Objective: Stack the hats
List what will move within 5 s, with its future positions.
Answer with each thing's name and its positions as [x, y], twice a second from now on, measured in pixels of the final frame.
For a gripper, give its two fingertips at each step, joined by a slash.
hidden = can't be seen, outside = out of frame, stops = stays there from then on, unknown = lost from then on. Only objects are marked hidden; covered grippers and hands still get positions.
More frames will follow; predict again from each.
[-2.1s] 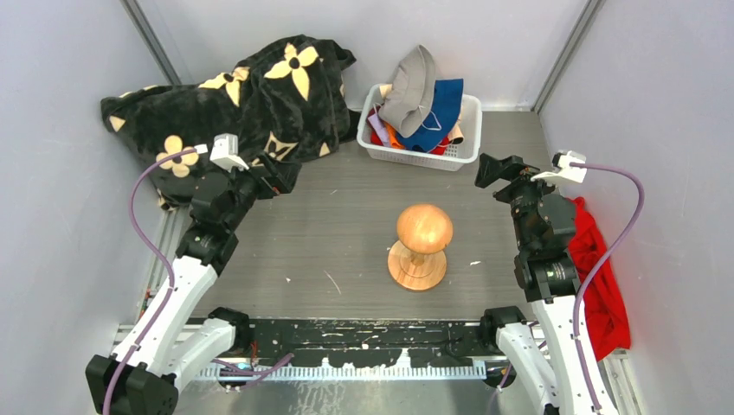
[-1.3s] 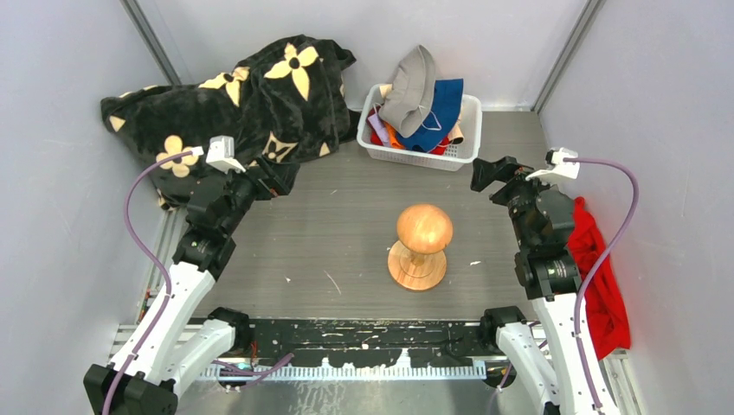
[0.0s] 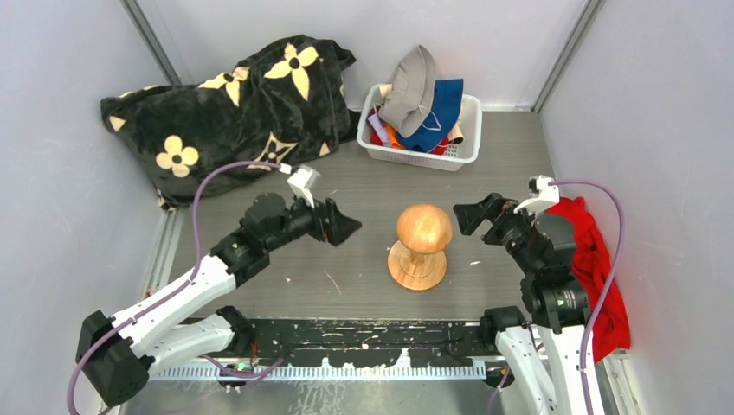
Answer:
wooden hat stand: [421, 246] [421, 246] [421, 246] [421, 246] [408, 232] [387, 208] [375, 198] [370, 194] stops
robot's left gripper: [338, 210]/[360, 222] [378, 248]/[397, 271] [401, 243]/[420, 269] [412, 232]/[432, 256] [410, 228]/[419, 237] [384, 202]/[394, 208] [364, 186]/[374, 191] [348, 192]/[372, 201] [346, 200]/[377, 210] [308, 178]/[344, 184] [307, 185]/[342, 195]
robot's right gripper: [456, 205]/[486, 210] [456, 186]/[486, 192] [457, 175]/[488, 182] [458, 170]/[489, 178] [458, 167]/[488, 175] [456, 166]/[486, 174] [452, 165]/[481, 173] [445, 164]/[473, 171] [424, 145]/[452, 152] [401, 103]/[427, 111] [405, 96]/[428, 105]

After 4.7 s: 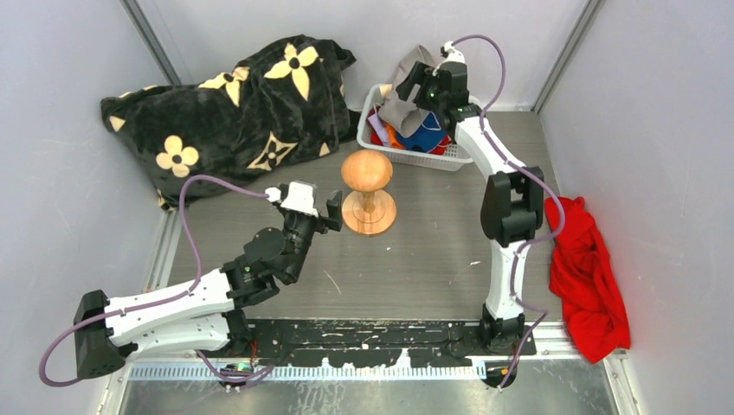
grey bucket hat: [408, 92] [408, 92] [408, 92] [408, 92] [408, 89] [404, 86] [394, 81] [373, 76] [337, 104] [331, 133] [345, 154]
robot's left gripper: [305, 181]/[341, 190] [308, 184]/[342, 194] [308, 183]/[342, 193] [307, 183]/[342, 192] [304, 181]/[339, 189] [301, 180]/[335, 188] [301, 145]/[335, 152] [298, 126]/[332, 132] [287, 121]/[320, 125] [270, 117]/[304, 118] [280, 124]/[310, 126]
robot's right gripper: [399, 89]/[423, 96] [405, 111]/[426, 120] [402, 108]/[424, 119] [401, 100]/[423, 110] [386, 115]/[407, 124] [390, 112]/[391, 113] [392, 52]/[392, 52] [374, 41]/[375, 41] [332, 79]/[332, 79] [323, 119]/[323, 119] [352, 138]/[352, 138]

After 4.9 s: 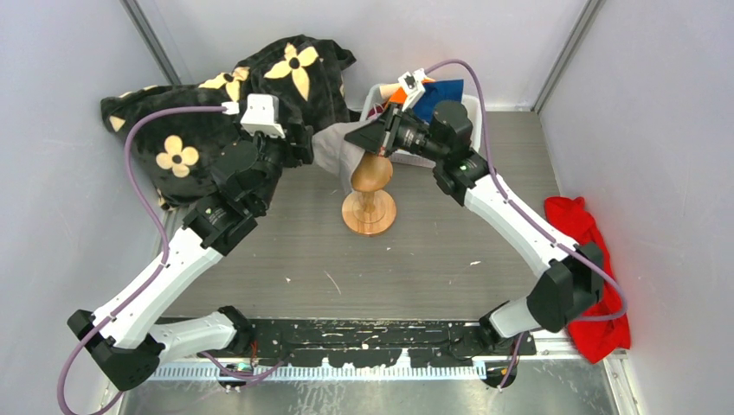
grey bucket hat: [343, 151] [362, 180] [375, 185] stops
robot's left gripper: [278, 123]/[309, 125] [283, 126]/[313, 129] [290, 129]/[320, 132] [295, 130]/[323, 134] [297, 131]/[325, 135] [297, 132]/[326, 136] [301, 121]/[330, 125] [301, 120]/[330, 124] [301, 124]/[330, 128] stops
robot's right gripper: [347, 135]/[348, 135] [378, 165]/[378, 165] [396, 181]/[396, 181] [401, 191]/[401, 191] [399, 195]/[399, 195] [403, 187]/[426, 194] [419, 105]/[446, 114] [416, 89]/[439, 97] [414, 107]/[431, 113] [418, 115]/[421, 116] [430, 97]/[431, 97]

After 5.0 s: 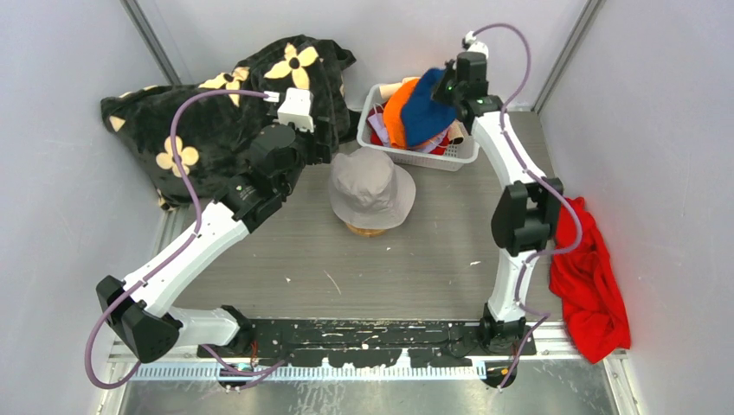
blue bucket hat: [429, 108] [422, 77] [366, 75] [330, 118] [321, 132] [319, 136] [317, 140] [322, 146] [331, 148] [342, 151] [358, 158]
robot's left gripper: [300, 128]/[329, 132] [304, 129]/[331, 133] [297, 131]/[325, 134] [271, 124]/[301, 126] [265, 127]/[295, 129] [267, 131]/[297, 133] stops
robot's right gripper: [432, 90]/[433, 90] [425, 60]/[425, 60] [374, 59]/[374, 59] [328, 102]/[328, 102] [335, 122]/[335, 122] [340, 132]/[340, 132] [321, 123]/[321, 123] [315, 133]/[316, 133] [328, 134]/[328, 134] [359, 134]/[360, 134] [382, 144]/[383, 144]

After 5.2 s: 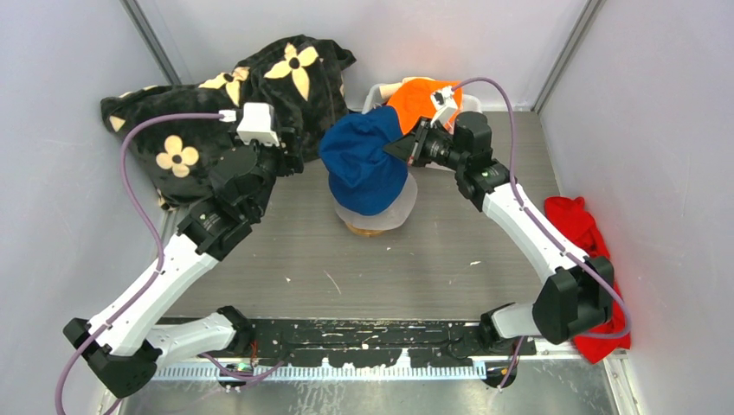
blue bucket hat: [364, 160] [370, 173] [367, 177] [366, 178] [366, 178] [366, 178] [366, 178] [366, 179] stops
robot's left gripper: [268, 135]/[298, 136] [279, 138]/[307, 140] [283, 142]/[310, 143] [280, 167]/[303, 162] [308, 166]/[324, 161] [319, 175]/[327, 171] [324, 172]/[326, 167] [327, 171]/[327, 170] [325, 178]/[325, 178] [326, 172]/[326, 172] [330, 178]/[330, 178]
robot's right gripper: [386, 148]/[386, 148] [399, 162]/[400, 162] [400, 166]/[411, 169] [417, 151]/[435, 157] [416, 149]/[433, 155] [417, 148]/[433, 155] [417, 148]/[432, 154] [416, 148]/[432, 154] [416, 152]/[431, 159] [406, 169]/[422, 176] [399, 182]/[415, 189]

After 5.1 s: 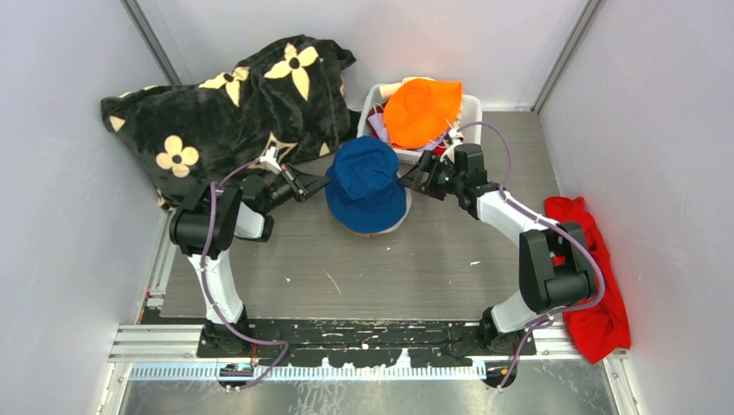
orange bucket hat: [421, 112] [421, 112] [421, 112] [420, 111] [419, 109] [419, 109] [419, 109] [419, 109] [420, 108] [420, 98] [401, 68]
robot's left gripper: [330, 179]/[330, 179] [310, 166]/[316, 161] [287, 170]/[300, 163] [281, 151]/[295, 145] [280, 149]/[293, 144] [281, 149]/[294, 144] [283, 143]/[296, 138] [286, 146]/[299, 141] [288, 148]/[300, 143] [289, 141]/[301, 136] [289, 133]/[300, 129]
robot's right gripper: [399, 182]/[416, 189] [408, 122]/[430, 129] [403, 85]/[425, 90] [403, 96]/[423, 99] [416, 98]/[417, 98] [407, 92]/[425, 94] [411, 98]/[430, 104] [408, 124]/[426, 130] [419, 128]/[420, 128] [432, 85]/[433, 85] [417, 57]/[417, 57]

